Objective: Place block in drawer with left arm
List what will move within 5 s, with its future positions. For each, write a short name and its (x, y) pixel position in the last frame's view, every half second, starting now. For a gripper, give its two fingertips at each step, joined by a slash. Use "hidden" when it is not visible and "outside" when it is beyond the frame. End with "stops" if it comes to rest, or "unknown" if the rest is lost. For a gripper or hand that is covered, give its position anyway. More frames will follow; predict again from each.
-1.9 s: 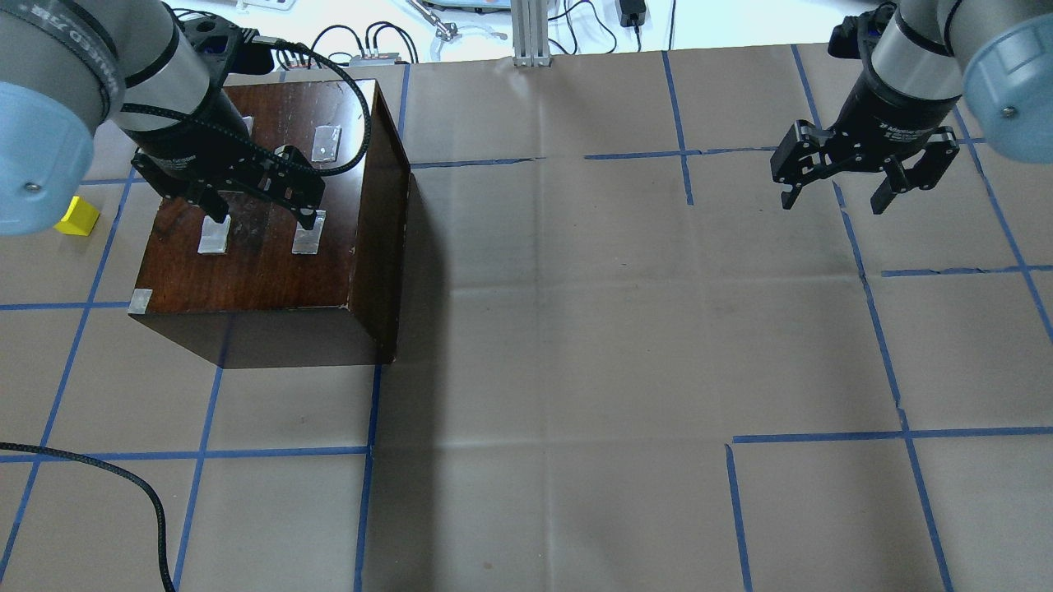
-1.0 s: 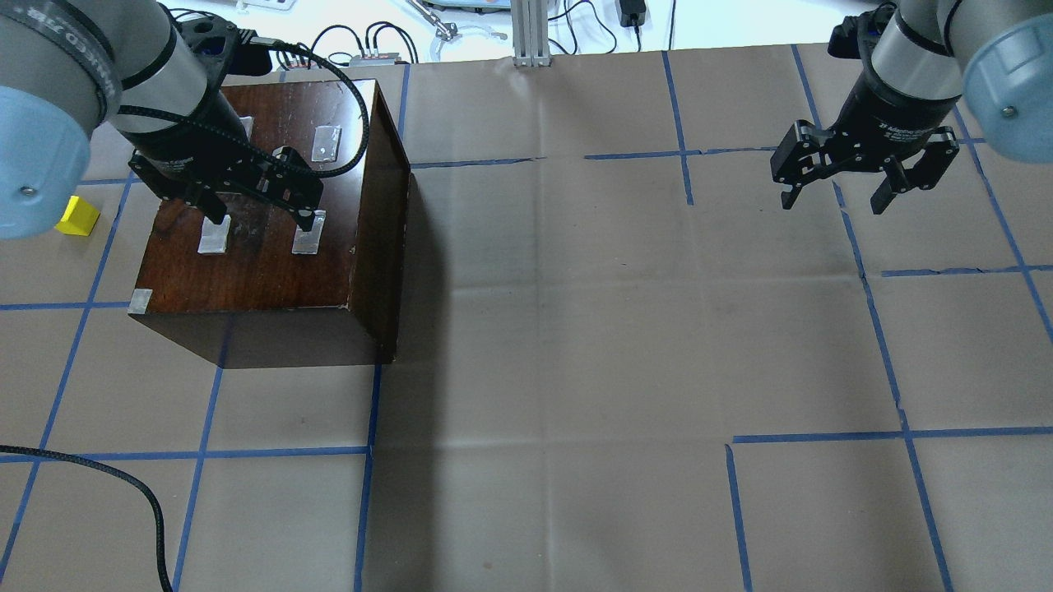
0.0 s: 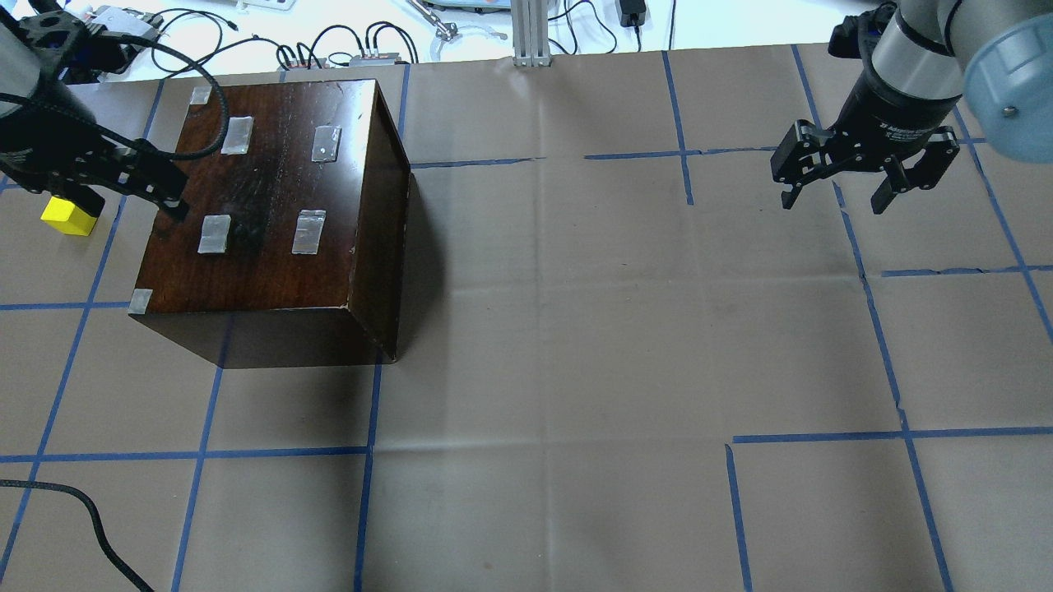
robot's left gripper: (108, 211)/(187, 215) (25, 232)/(97, 235) (26, 256)/(84, 247) (67, 241)/(112, 226) (94, 230)/(135, 216) (120, 225)/(158, 210) (132, 227)/(169, 213) (135, 227)/(171, 213) (140, 226)/(176, 211) (139, 228)/(175, 214) (129, 236)/(167, 223)

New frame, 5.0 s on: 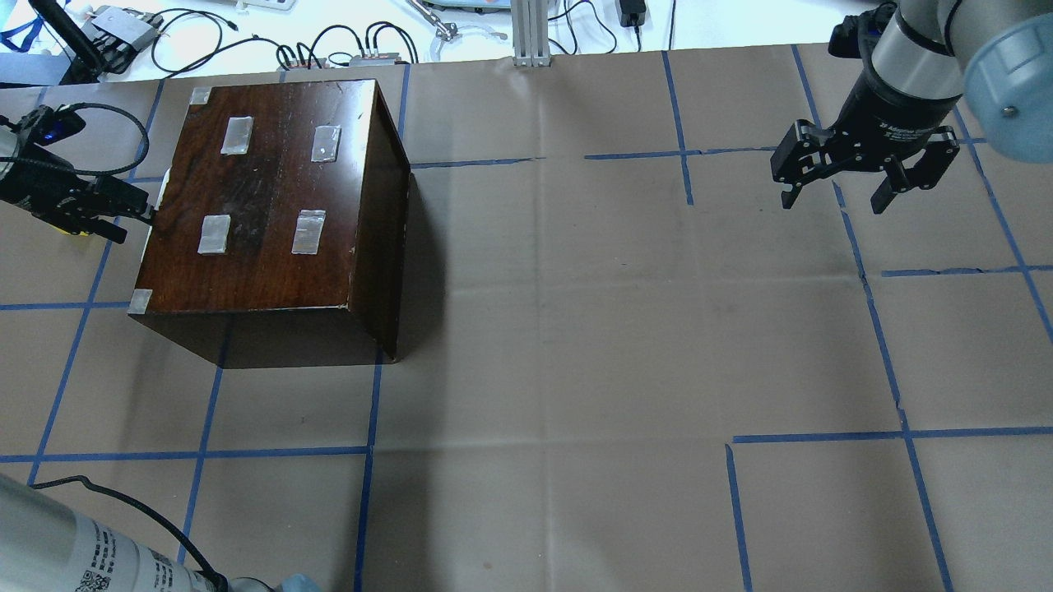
wooden drawer: hidden (240, 220) (230, 220) (216, 222) (197, 222) (179, 224) (171, 224) (164, 224) (158, 225) stops
robot's left gripper: (129, 236)/(167, 223) (111, 239)/(153, 228) (94, 240)/(139, 231) (76, 242)/(123, 235) (55, 245)/(105, 239) (35, 245)/(87, 241) (18, 244)/(71, 242) (15, 247)/(67, 245) (8, 245)/(60, 244) outside/(51, 242) outside/(36, 221)

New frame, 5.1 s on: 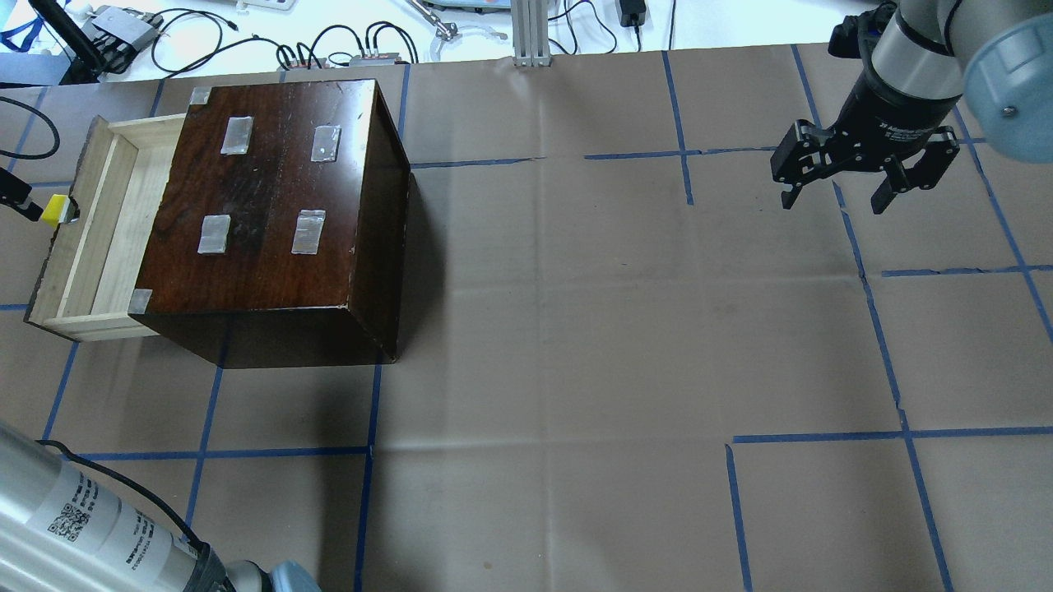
yellow block: (69, 214) (69, 214) (69, 214) (69, 214) (59, 212) hidden hidden (48, 211) (72, 216) (106, 221) (120, 219)
robot's left gripper: outside/(35, 216) (5, 205)/(51, 209) (42, 207)/(86, 213) (52, 210)/(94, 216) (61, 215)/(88, 219) (13, 193)/(40, 197) outside outside/(14, 216) (74, 219)/(106, 218) (102, 227)/(134, 223) (121, 222)/(152, 219)

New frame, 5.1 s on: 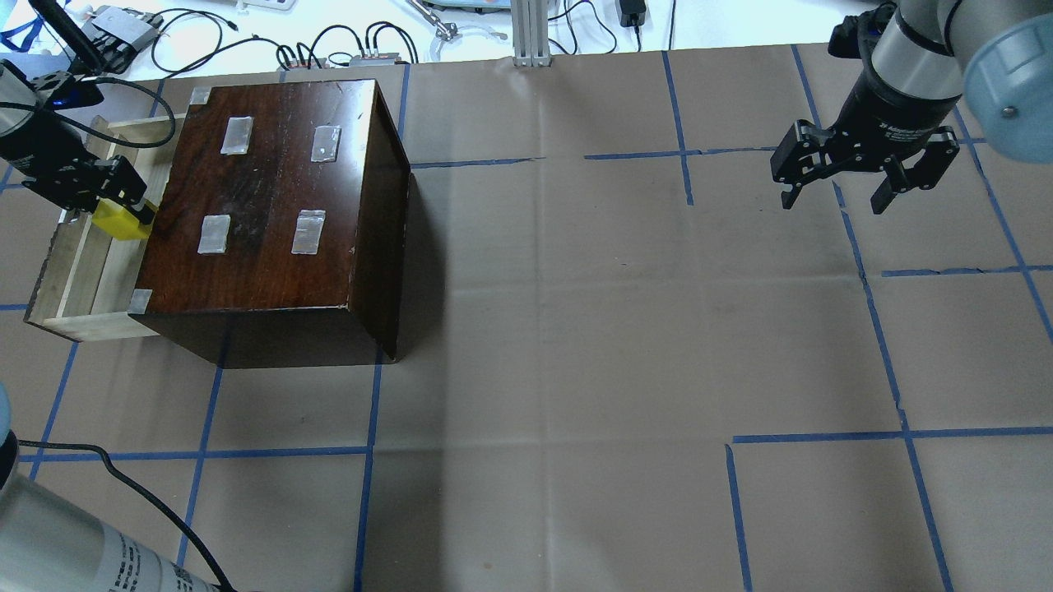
robot's left gripper: (125, 223)/(156, 220) (131, 225)/(161, 222) (119, 220)/(161, 215) (92, 196)/(140, 192) (64, 174)/(128, 174) (140, 167)/(213, 165) (223, 207)/(302, 199) (236, 221)/(317, 214) (256, 227)/(336, 223) stops

